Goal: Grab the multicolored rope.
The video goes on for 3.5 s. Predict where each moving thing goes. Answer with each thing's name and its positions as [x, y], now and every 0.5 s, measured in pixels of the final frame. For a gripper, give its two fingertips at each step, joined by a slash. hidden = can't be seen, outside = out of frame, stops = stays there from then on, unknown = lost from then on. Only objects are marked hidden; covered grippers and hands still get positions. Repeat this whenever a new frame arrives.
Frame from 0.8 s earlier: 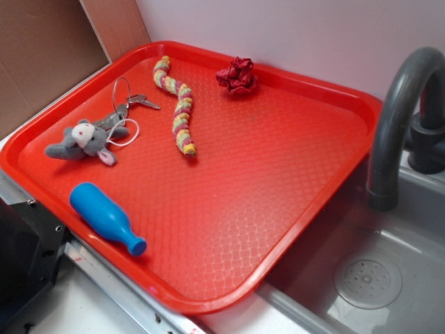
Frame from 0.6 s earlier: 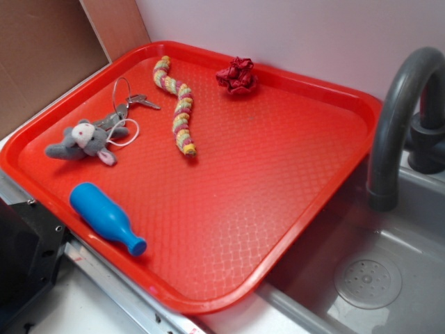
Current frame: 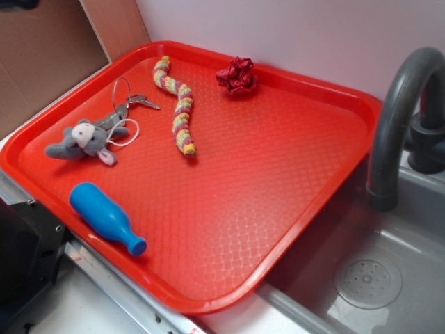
multicolored twisted rope: [184, 104] [184, 104] [184, 104] [184, 104] [183, 105] [177, 101] [147, 74] [138, 53]
robot's right gripper: outside [51, 12]/outside [126, 62]/[180, 48] [158, 109]/[207, 95] [176, 124]/[217, 114] [186, 122]/[207, 117] [148, 79]/[168, 78] [105, 22]/[121, 26]

